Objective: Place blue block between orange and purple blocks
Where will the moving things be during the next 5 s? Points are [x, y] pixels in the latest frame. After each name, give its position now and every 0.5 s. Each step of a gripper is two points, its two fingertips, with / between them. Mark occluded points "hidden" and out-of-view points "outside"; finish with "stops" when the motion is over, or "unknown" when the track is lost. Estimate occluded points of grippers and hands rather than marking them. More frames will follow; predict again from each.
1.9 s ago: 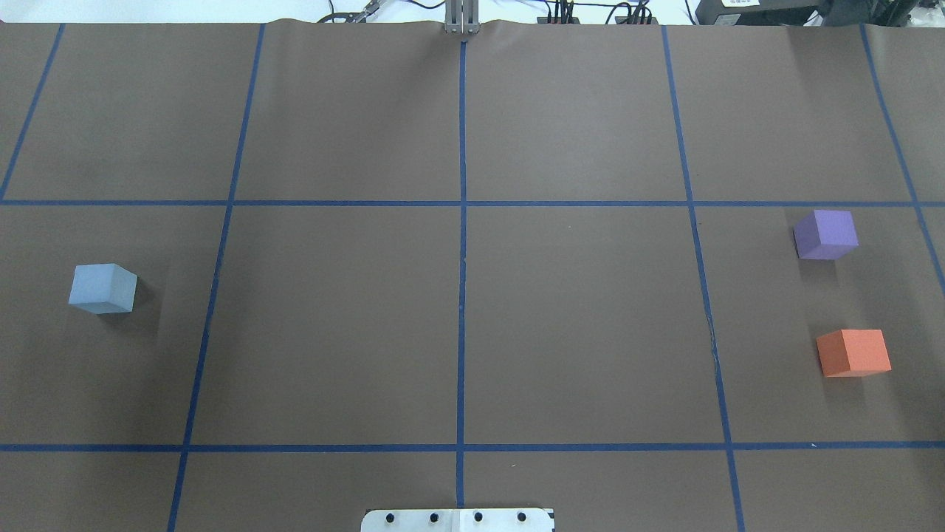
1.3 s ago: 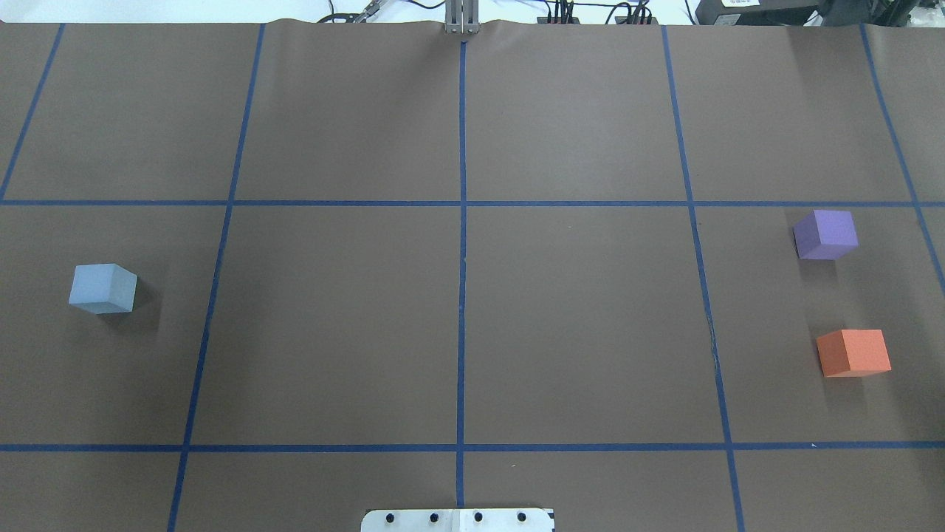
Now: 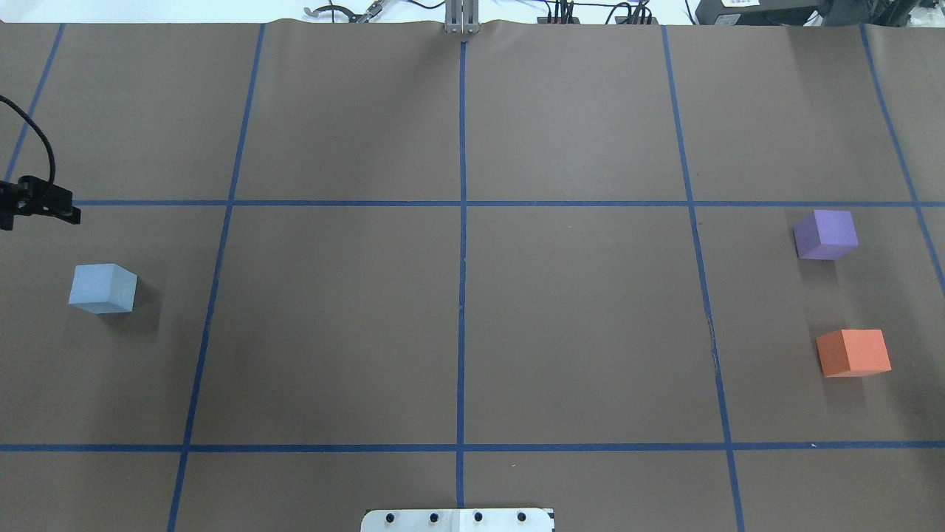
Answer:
light blue block: [103, 288] [103, 288] [103, 288] [103, 288] [105, 288] [178, 269] [268, 245] [358, 221] [439, 220] [460, 229] [466, 246]
robot's left gripper: [11, 221]/[73, 216] [52, 250]/[110, 249] [60, 262]/[117, 263] [72, 283]/[127, 286] [83, 289]/[127, 291] [100, 271]/[135, 271] [176, 214]/[214, 212] [326, 213]/[363, 209] [423, 218]/[458, 215] [449, 234]/[482, 232] [450, 248]/[482, 247]

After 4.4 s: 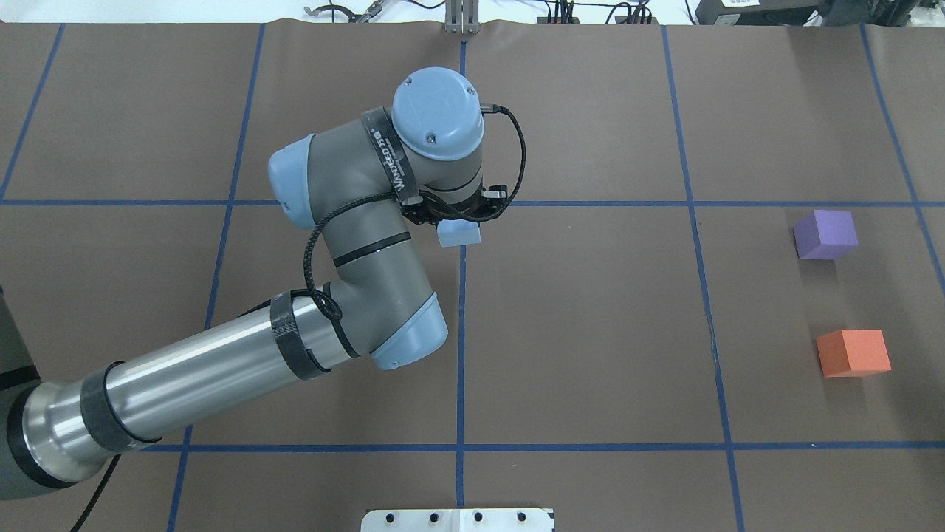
light blue block: [458, 225] [466, 243] [464, 247] stops
robot's left gripper: [446, 228]/[479, 226] [451, 246]/[482, 245] [447, 251]/[479, 251] [436, 237]/[486, 236] [413, 200]/[472, 197] [328, 184]/[391, 188] [196, 167]/[261, 177] [78, 144]/[144, 161] outside/[32, 164] outside/[6, 168] outside/[7, 168]
robot's right gripper: outside outside outside outside outside [932, 72]/outside [697, 88]/[775, 88] [520, 137]/[591, 137] [439, 170]/[501, 170] [426, 206]/[483, 202] [431, 228]/[486, 222]

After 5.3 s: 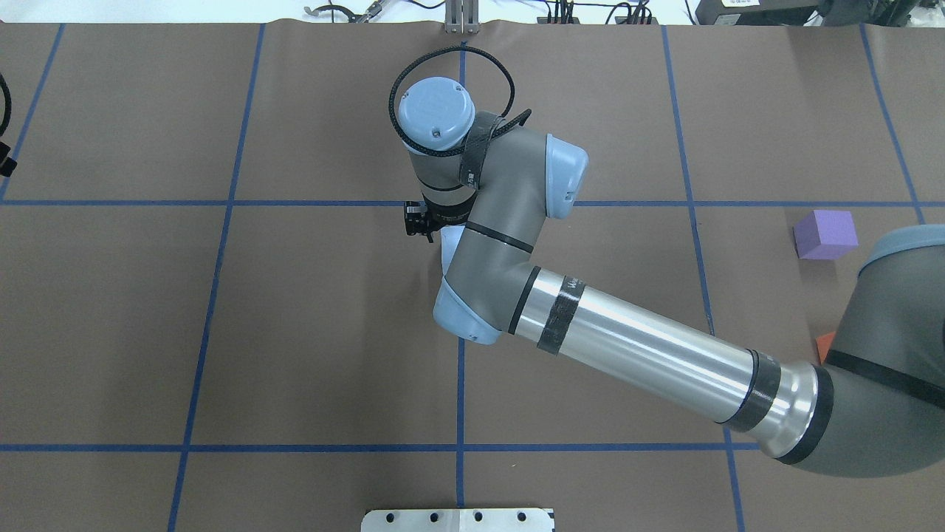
light blue block: [461, 250] [461, 250] [501, 245] [547, 239] [643, 236] [744, 238] [809, 245] [863, 253] [854, 265] [846, 278] [841, 286]
robot's right gripper: [433, 238]/[486, 231] [434, 251]/[484, 245] [442, 245]/[474, 241] [476, 229]/[513, 227] [619, 225]/[659, 221] [735, 236]/[770, 229] [816, 245]/[847, 238] [846, 250]/[878, 244] [838, 262]/[868, 256] [825, 275]/[855, 269] [822, 288]/[851, 281]

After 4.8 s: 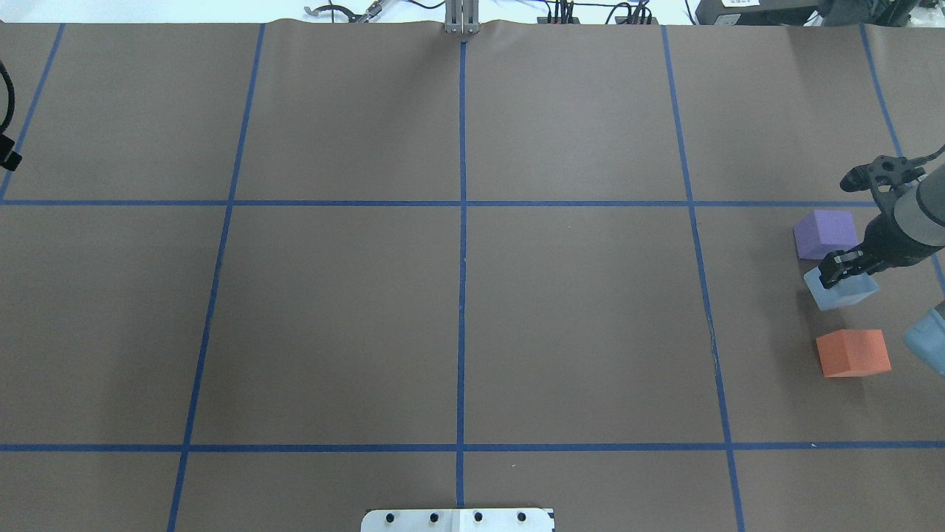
robot's left gripper: outside/[12, 163] outside/[13, 163] outside/[14, 162] outside/[13, 162] outside outside outside outside outside outside outside
robot's right gripper: [823, 283]/[852, 276] [821, 291]/[850, 284] [817, 292]/[854, 283] [816, 278]/[869, 266] [904, 228]/outside outside outside outside outside outside outside

